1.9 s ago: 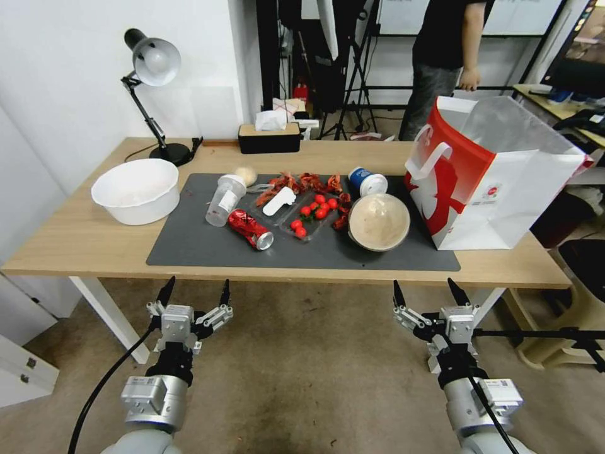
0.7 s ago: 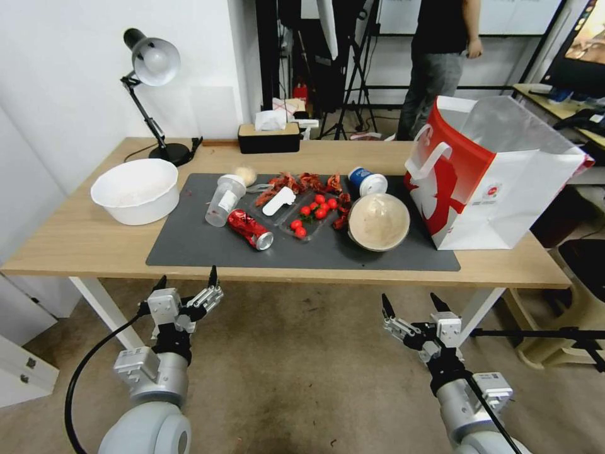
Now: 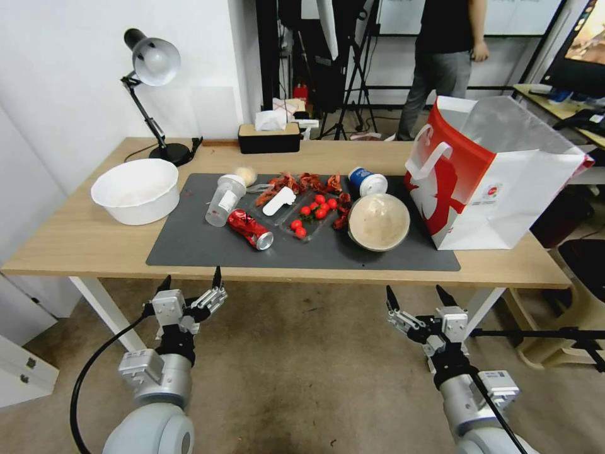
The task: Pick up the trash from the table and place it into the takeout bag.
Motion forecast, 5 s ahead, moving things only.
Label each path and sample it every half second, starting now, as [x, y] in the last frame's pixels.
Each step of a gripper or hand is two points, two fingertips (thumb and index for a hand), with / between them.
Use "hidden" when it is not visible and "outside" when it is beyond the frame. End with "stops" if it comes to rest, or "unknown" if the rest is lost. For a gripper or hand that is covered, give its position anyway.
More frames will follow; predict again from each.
beige paper bowl: [379, 222] [379, 222] [379, 222] [379, 222] [380, 221] [383, 210] [423, 153] [485, 80] [518, 84] hidden hidden
person's hand: [474, 59]/[478, 62] [490, 73]/[494, 78] [504, 87]/[507, 92] [504, 81]/[508, 87] [491, 69]/[495, 74] [493, 67]/[497, 72] outside outside outside [492, 73]/[495, 78] [492, 73]/[495, 78]
robot's right gripper: [435, 289]/[387, 290] [432, 283]/[391, 275] [415, 258]/[397, 232] [395, 255]/[382, 226] [380, 250]/[374, 233] [393, 240]/[393, 239] [438, 185]/[438, 185] [520, 105]/[519, 105] [551, 109]/[537, 106] [564, 121]/[518, 110] [497, 160]/[450, 150]

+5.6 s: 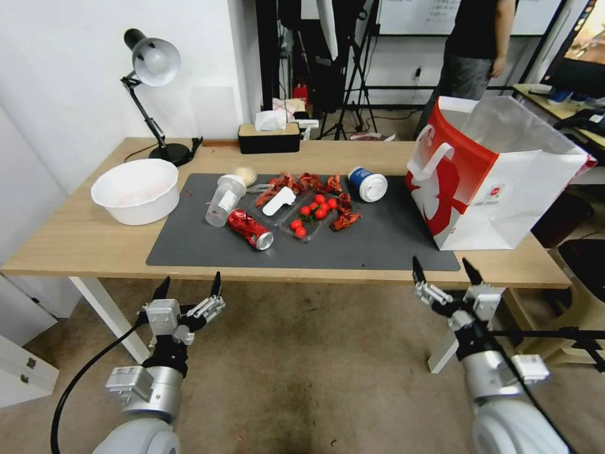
robot's right gripper: [463, 260]/[415, 259] [445, 282]/[399, 282] [444, 284]/[399, 284] [441, 280]/[395, 280] [416, 208]/[373, 212] [388, 167]/[349, 171] [378, 155]/[342, 159] [374, 167]/[342, 172] [376, 170]/[344, 176] [380, 173]/[348, 179] [385, 178]/[353, 183]

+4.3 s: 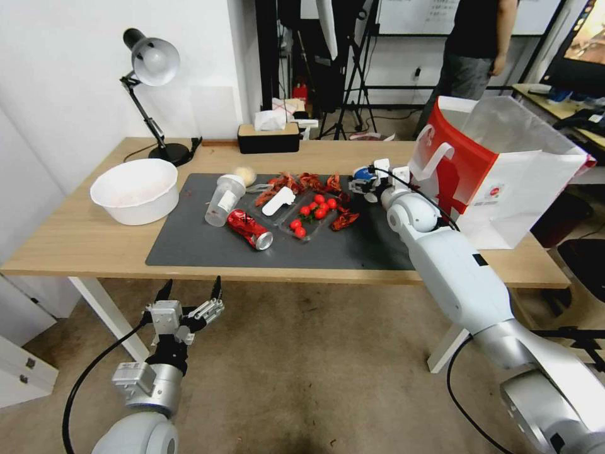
blue paper cup with white lid: [371, 184] [371, 183] [372, 176] [372, 167] [372, 159] [416, 108] [478, 62] [527, 75] hidden hidden hidden
robot's right gripper: [377, 171]/[345, 176] [385, 177]/[353, 183] [385, 178]/[357, 183] [380, 178]/[361, 181] [386, 156]/[365, 160] [404, 117]/[378, 123] [511, 60]/[475, 63] [567, 75]/[511, 78] [528, 84]/[470, 84] [468, 131]/[419, 135] [469, 214]/[419, 216]

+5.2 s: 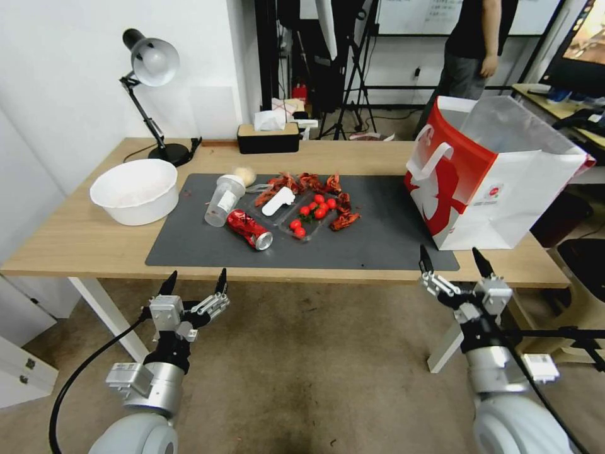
crushed red soda can: [250, 230] [250, 230] [250, 230] [250, 230] [250, 230] [250, 230] [250, 230] [251, 228] [246, 229] [236, 233] [242, 219]
robot's left gripper: [178, 273]/[225, 271] [179, 270]/[225, 267] [178, 270]/[224, 267] [169, 260]/[215, 253] [161, 255]/[205, 242] [212, 246]/[253, 237] [238, 235]/[277, 226] [245, 232]/[281, 223] [235, 242]/[266, 233] [232, 244]/[248, 239] [236, 231]/[253, 226]
robot's right gripper: [472, 244]/[422, 243] [460, 281]/[412, 279] [453, 284]/[406, 281] [449, 287]/[401, 285] [440, 278]/[393, 278] [435, 285]/[388, 287] [442, 291]/[393, 291] [444, 291]/[396, 291] [444, 291]/[396, 291] [442, 289]/[394, 290] [439, 287]/[392, 289]

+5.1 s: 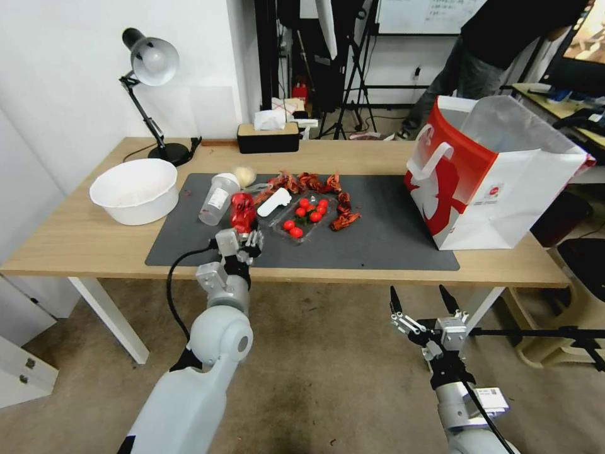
crushed red soda can: [244, 216] [279, 149] [360, 99] [462, 86] [473, 90] hidden hidden hidden hidden hidden hidden
robot's left gripper: [240, 223]/[257, 219] [278, 156]/[294, 155] [355, 110]/[373, 113] [452, 90]/[468, 104] [461, 83]/[466, 104] [468, 85]/[466, 119] [470, 73]/[470, 125] [455, 66]/[468, 115] [326, 97]/[367, 109] [246, 140]/[288, 140] [206, 187]/[249, 186]

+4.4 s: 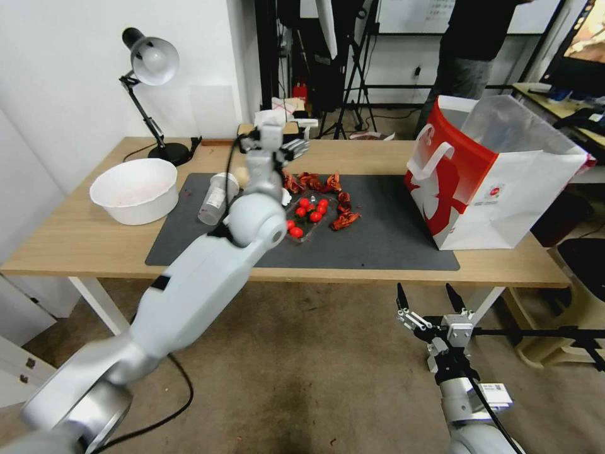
clear plastic cup with lid: [218, 199] [218, 199] [218, 199] [218, 199] [218, 199] [218, 199] [218, 199] [218, 199] [218, 199] [220, 192] [267, 164]
robot's left gripper: [263, 124]/[306, 125] [212, 173]/[255, 172] [198, 214]/[243, 212] [193, 229]/[238, 227] [184, 251]/[231, 249] [193, 208]/[234, 212] [197, 186]/[232, 190] [197, 201]/[231, 204] [198, 207]/[231, 209] [205, 210]/[223, 211] [220, 180]/[238, 182]

